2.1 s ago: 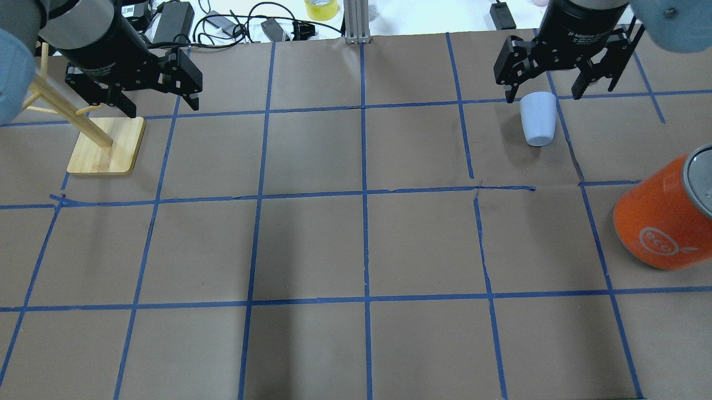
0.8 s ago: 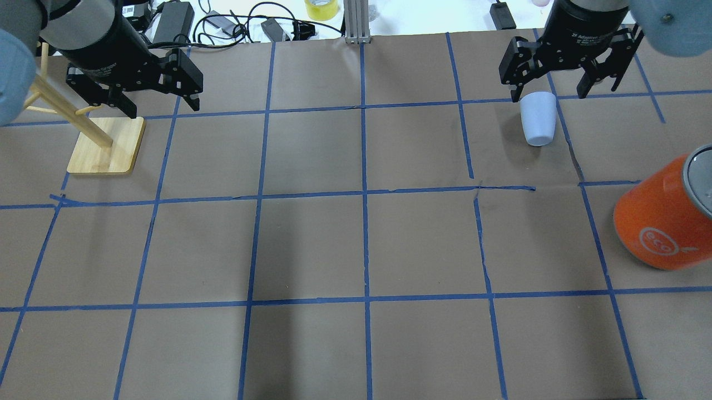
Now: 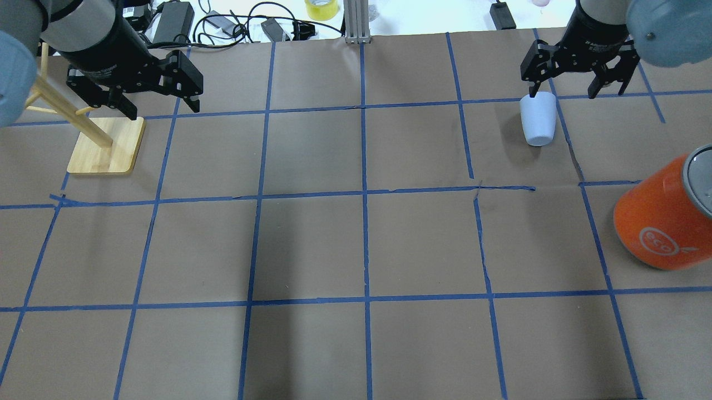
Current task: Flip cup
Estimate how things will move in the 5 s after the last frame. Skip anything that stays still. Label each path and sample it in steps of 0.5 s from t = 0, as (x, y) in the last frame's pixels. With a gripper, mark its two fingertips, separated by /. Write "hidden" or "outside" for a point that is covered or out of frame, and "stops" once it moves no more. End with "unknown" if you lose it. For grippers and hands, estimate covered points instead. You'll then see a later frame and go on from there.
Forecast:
pale blue cup: (538, 118) (538, 118) (538, 118) (538, 118) (539, 118) (541, 115) (533, 105) (466, 118) (400, 131) (340, 146) (332, 159)
robot's right gripper: (534, 93)/(588, 94) (544, 98)/(591, 102) (533, 108)/(575, 115) (524, 122)/(564, 129) (523, 123)/(562, 131) (523, 119)/(558, 126) (525, 92)/(558, 97) (444, 101)/(474, 89) (383, 133)/(401, 108) (347, 161)/(353, 131) (333, 177)/(335, 147)

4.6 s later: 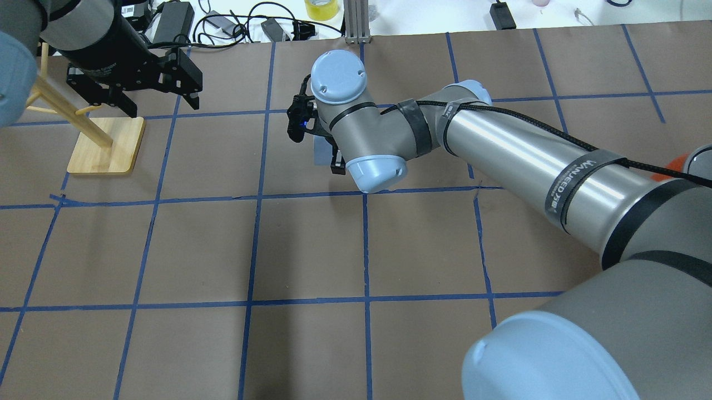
pale blue cup: (337, 150) (331, 160) (325, 170) stops
robot's left gripper: (138, 113)/(195, 105) (138, 112)/(195, 104) (138, 112)/(195, 104) (137, 112)/(193, 103) (136, 111)/(193, 103) (136, 111)/(193, 103) (136, 111)/(193, 103) (136, 111)/(193, 103) (135, 112)/(192, 104) (136, 113)/(193, 105) (160, 117)/(212, 107)
robot's right gripper: (344, 164)/(349, 134) (332, 179)/(334, 149) (328, 185)/(330, 156) (326, 187)/(329, 152) (325, 168)/(332, 130) (362, 138)/(394, 111) (426, 127)/(472, 122) (476, 110)/(527, 111) (499, 92)/(553, 96) (487, 91)/(543, 98) (486, 99)/(543, 107)

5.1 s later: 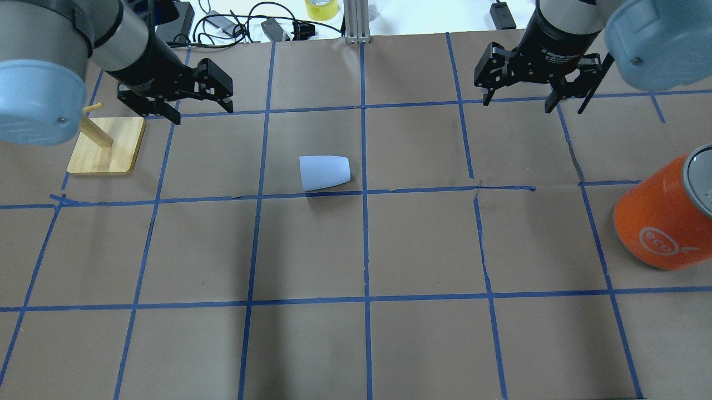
pale blue cup: (324, 172) (324, 172) (324, 172) (324, 172) (324, 172) (324, 172) (324, 171) (328, 160) (302, 138) (246, 125) (211, 120)
robot's left gripper: (180, 120)/(229, 109) (252, 144)/(287, 129) (290, 151)/(317, 131) (293, 152)/(319, 133) (296, 162)/(321, 143) (299, 172)/(323, 153) (308, 167)/(326, 152) (328, 146)/(330, 144) (318, 120)/(319, 119) (248, 108)/(250, 107) (212, 109)/(214, 109)
robot's right gripper: (488, 101)/(544, 108) (492, 106)/(548, 111) (489, 111)/(544, 117) (488, 111)/(543, 117) (488, 112)/(543, 117) (488, 119)/(542, 124) stops

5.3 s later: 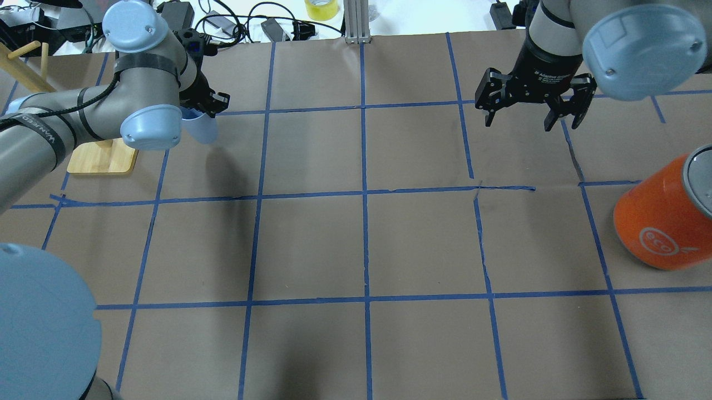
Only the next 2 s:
robot's left gripper: (210, 112)/(212, 112) (216, 122)/(219, 122) (200, 116)/(231, 119) (172, 97)/(217, 99) (149, 95)/(206, 92)

